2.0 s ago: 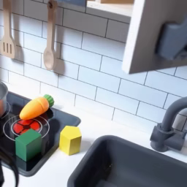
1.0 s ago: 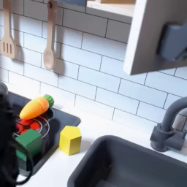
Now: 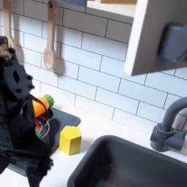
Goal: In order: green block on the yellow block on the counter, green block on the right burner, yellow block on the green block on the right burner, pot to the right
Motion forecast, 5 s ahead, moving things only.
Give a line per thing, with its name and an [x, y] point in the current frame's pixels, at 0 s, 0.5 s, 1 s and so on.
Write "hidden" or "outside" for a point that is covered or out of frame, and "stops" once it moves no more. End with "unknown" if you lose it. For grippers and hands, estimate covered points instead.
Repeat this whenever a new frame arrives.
green block: [29, 145] [29, 145] [29, 145] [29, 145] [29, 145] [29, 145] [29, 145] [28, 145] [26, 142] [27, 136] [29, 130]
gripper: [17, 172] [14, 151] [14, 139] [12, 131] [14, 134] [19, 140] [26, 146] [30, 142] [24, 140] [24, 138] [29, 124]

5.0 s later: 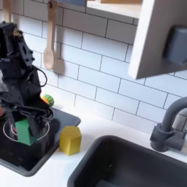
green block: [29, 130] [41, 124] [50, 119] [66, 119] [75, 119] [75, 119] [74, 120] [73, 123] stops
gripper: [29, 124] [41, 117] [52, 114] [72, 114] [77, 113] [76, 113] [76, 116] [75, 118] [72, 121] [72, 111] [67, 103]

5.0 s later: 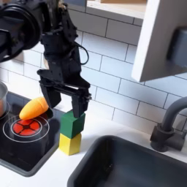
gripper: [67, 103] [42, 111] [4, 123] outside outside outside outside outside outside [3, 54] [3, 37]

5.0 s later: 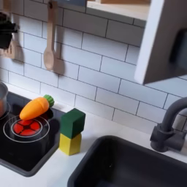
white cabinet door with grey handle: [164, 41] [164, 42] [165, 42] [165, 42] [165, 42] [165, 42] [165, 42] [165, 42] [165, 42] [166, 43] [168, 45]
gripper: [3, 37] [7, 22] [9, 7] outside outside outside outside outside outside outside [27, 3]

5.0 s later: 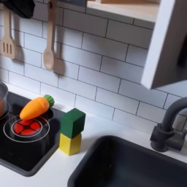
white cabinet door with grey handle: [168, 45] [170, 47] [171, 48] [171, 49] [172, 49] stops
gripper: [27, 3] [16, 29] outside outside outside outside outside outside outside outside outside

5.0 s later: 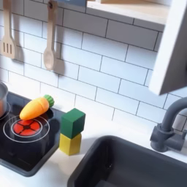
gripper: outside outside outside [1, 128] [1, 128] [1, 128] [1, 129] [1, 128] [8, 120] [20, 102] [23, 103]

